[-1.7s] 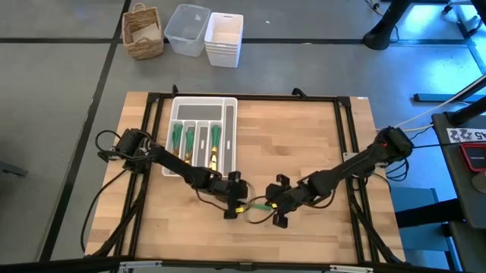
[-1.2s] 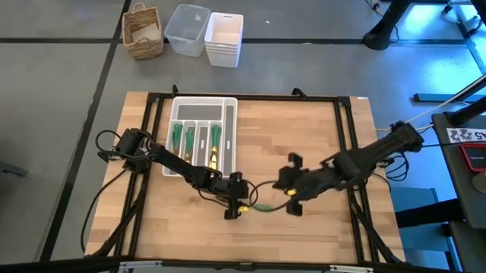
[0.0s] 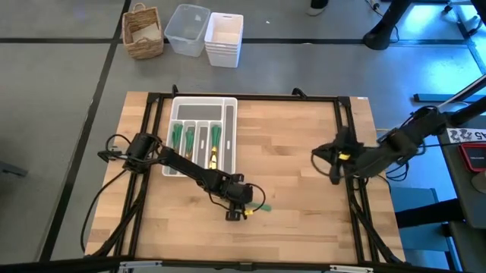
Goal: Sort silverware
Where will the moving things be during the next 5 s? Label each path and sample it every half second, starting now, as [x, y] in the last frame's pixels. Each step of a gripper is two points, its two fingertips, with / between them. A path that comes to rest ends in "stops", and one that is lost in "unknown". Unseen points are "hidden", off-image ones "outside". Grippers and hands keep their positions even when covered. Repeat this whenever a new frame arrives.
robot's left gripper: [242, 200]/[242, 204] [239, 199]/[239, 200] [242, 200]/[242, 200] [242, 201]/[242, 201] [243, 201]/[243, 201] [243, 201]/[243, 201] [243, 201]/[243, 201] [247, 201]/[247, 202] [248, 200]/[248, 207] stops
robot's right gripper: [312, 151]/[312, 151] [300, 166]/[301, 166] [286, 184]/[286, 183] [271, 199]/[272, 199] [266, 193]/[267, 186] [268, 196]/[267, 188] [268, 196]/[267, 190] [268, 196]/[267, 192] [269, 200]/[268, 196] [270, 204]/[269, 200] [270, 206]/[270, 202]

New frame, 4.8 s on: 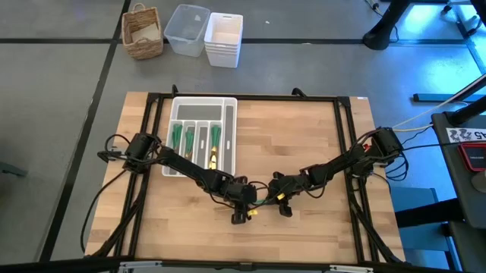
green-handled gold knife: [243, 202] [243, 202] [243, 202] [241, 202] [233, 194] [219, 158] [214, 150] stops
robot's left gripper: [251, 204]/[251, 209] [248, 203]/[248, 208] [247, 202]/[247, 203] [247, 204]/[247, 205] [247, 203]/[248, 203] [247, 169]/[247, 170] [219, 138]/[220, 138] [216, 140]/[217, 140] [216, 144]/[219, 144] [213, 128]/[218, 131] [186, 127]/[188, 132]
robot's right gripper: [270, 206]/[270, 202] [270, 205]/[269, 201] [267, 206]/[267, 202] [266, 203]/[265, 197] [280, 187]/[279, 181] [302, 154]/[302, 147] [313, 152]/[313, 145] [313, 153]/[313, 146] [317, 151]/[317, 144] [326, 146]/[326, 139] [333, 132]/[334, 126]

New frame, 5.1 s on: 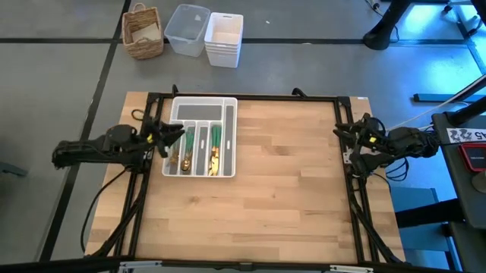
robot's left gripper: [184, 127]/[186, 131] [184, 128]/[186, 134] [190, 134]/[191, 140] stops
robot's right gripper: [333, 131]/[335, 126] [320, 138]/[323, 133] [309, 147]/[311, 143] [308, 150]/[310, 145] stops

